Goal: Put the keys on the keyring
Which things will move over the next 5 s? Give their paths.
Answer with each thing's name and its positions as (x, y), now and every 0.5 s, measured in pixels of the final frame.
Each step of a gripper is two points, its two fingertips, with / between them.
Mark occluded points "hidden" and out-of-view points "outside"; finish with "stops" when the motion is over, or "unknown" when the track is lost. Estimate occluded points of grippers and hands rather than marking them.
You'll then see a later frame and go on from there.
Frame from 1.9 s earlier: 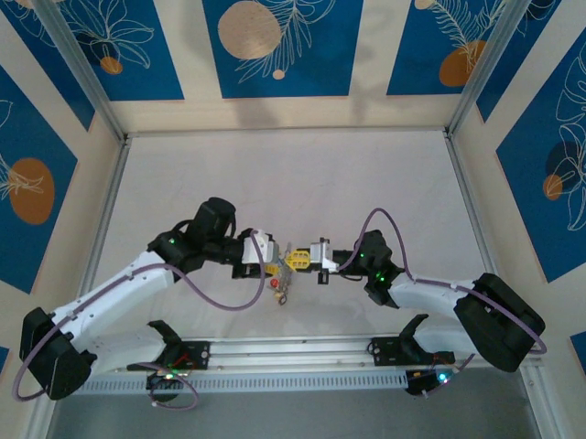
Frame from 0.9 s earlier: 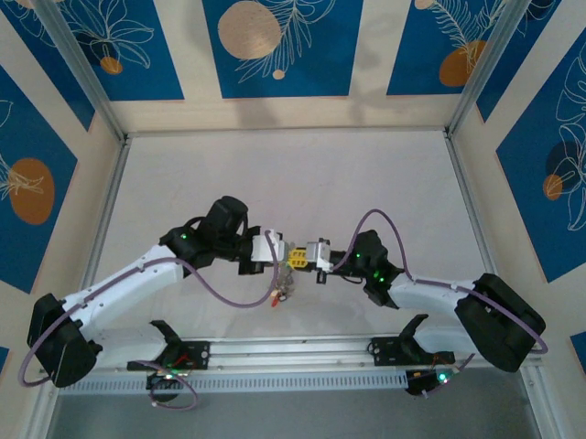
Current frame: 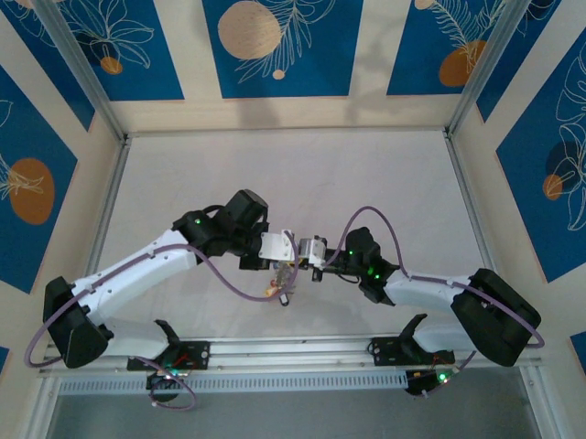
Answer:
key with blue tag: (286, 259) (279, 258) (277, 258) (278, 258) (280, 260) (281, 263) (281, 267) (282, 269) stops
key with green tag: hidden (290, 260) (291, 260) (291, 261) (292, 260) (292, 262) (292, 268) stops
robot's left gripper: (280, 254)/(279, 255) (279, 247)/(279, 257) (272, 253)/(273, 265) (279, 251)/(280, 259) (283, 252)/(284, 260) (276, 257)/(279, 272) (277, 256)/(280, 272) (284, 262)/(285, 277) (287, 268)/(287, 284) (288, 265)/(288, 285) (288, 272)/(287, 289)

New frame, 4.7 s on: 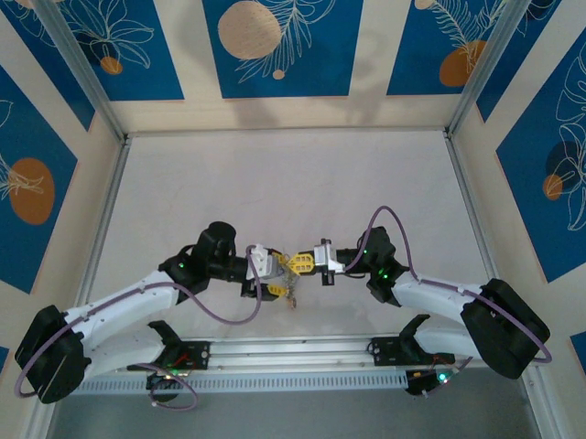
large metal keyring with tags: (289, 273) (291, 275) (291, 274) (290, 273) (287, 273) (289, 273) (290, 270) (290, 265) stops
key with blue tag: (283, 271) (284, 273) (283, 269) (283, 264) (282, 258) stops
robot's left gripper: (288, 267)/(287, 290) (287, 273)/(286, 282) (283, 271)/(283, 271) (270, 265)/(270, 265) (266, 258)/(266, 258) (265, 255)/(265, 255) (270, 256)/(270, 256) (275, 254)/(275, 254) (281, 250)/(281, 250) stops
robot's right gripper: (289, 263)/(289, 263) (291, 264)/(291, 263) (292, 263)/(292, 263) (290, 265)/(290, 264) (285, 263)/(285, 262) (290, 260)/(290, 260) (291, 258)/(291, 258) (291, 253)/(291, 252) (295, 247)/(295, 247) stops

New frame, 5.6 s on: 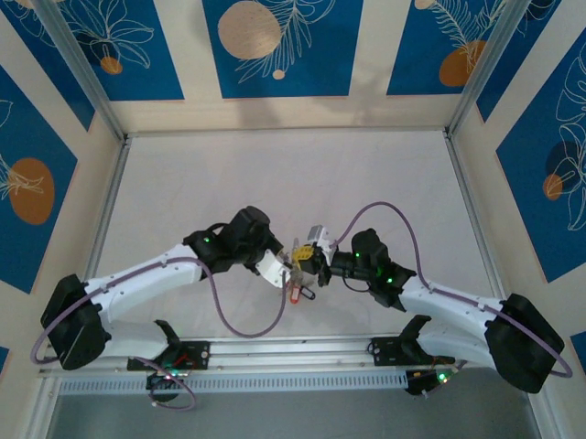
robot's right gripper: (293, 255)/(294, 254) (295, 257)/(295, 257) (294, 255)/(294, 255) (297, 263)/(298, 258) (295, 264)/(297, 256) (286, 256)/(288, 251) (286, 252)/(288, 247) (289, 250)/(290, 249) (302, 248)/(302, 248) stops

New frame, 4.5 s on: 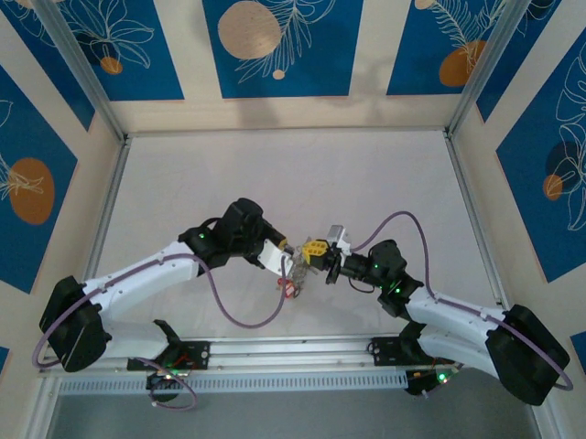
large metal keyring with tags: (299, 262) (299, 262) (300, 263) (299, 264) (295, 266) (292, 270) stops
key with green tag: (305, 253) (305, 252) (306, 250) (305, 248) (301, 250) (296, 257) stops
robot's right gripper: (304, 246)/(304, 246) (303, 244)/(303, 244) (301, 244)/(301, 244) (304, 240)/(305, 240) (305, 263)/(308, 254) (302, 273)/(304, 260) (292, 266)/(293, 256) (289, 268)/(289, 261) (290, 268)/(290, 262) (291, 265)/(291, 265) (294, 263)/(294, 263)

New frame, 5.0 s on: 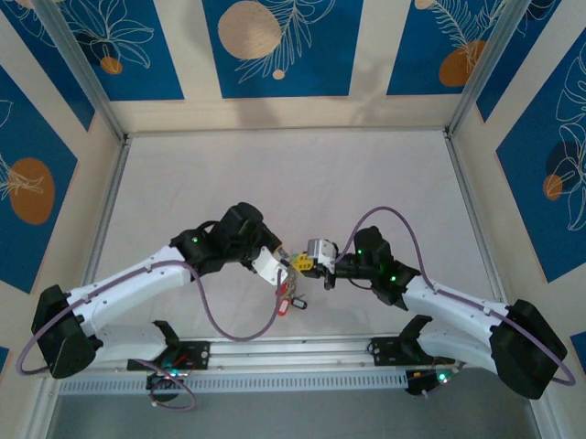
large metal keyring with tags: (289, 273) (290, 271) (290, 270) (289, 270) (288, 269) (285, 264) (307, 236) (322, 229) (334, 230) (321, 234) (306, 233)
key with blue tag: (284, 258) (283, 259) (283, 260) (283, 259) (284, 256) (284, 249) (304, 221) (317, 213) (328, 211) (300, 216) (274, 217)
key with green tag: (295, 259) (294, 257) (294, 255) (293, 257) (293, 258) (294, 256) (314, 230) (330, 226) (343, 227) stops
robot's left gripper: (278, 245)/(278, 245) (277, 252)/(277, 252) (279, 250)/(279, 250) (280, 250)/(280, 250) (281, 248)/(281, 248) (281, 235)/(281, 235) (305, 202)/(305, 202) (339, 178)/(339, 178) (339, 194)/(339, 194) (286, 206)/(286, 206) (264, 211)/(263, 212)
robot's right gripper: (294, 263)/(294, 263) (296, 261)/(296, 260) (294, 259)/(294, 259) (290, 261)/(290, 261) (290, 262)/(290, 261) (299, 265)/(303, 249) (329, 243)/(353, 216) (370, 222)/(404, 211) (377, 227)/(410, 219) stops

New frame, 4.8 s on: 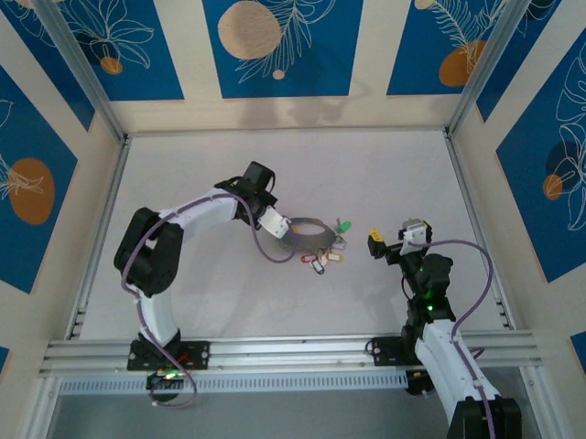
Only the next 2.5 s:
robot's left gripper: (269, 213)/(269, 213) (256, 205)/(255, 210) (199, 177)/(227, 196) (177, 212)/(209, 217) (173, 211)/(204, 213) (173, 208)/(205, 210)
robot's right gripper: (376, 228)/(409, 219) (373, 230)/(406, 221) (366, 234)/(396, 225) (361, 214)/(391, 205) (364, 204)/(394, 200) (366, 206)/(395, 202)

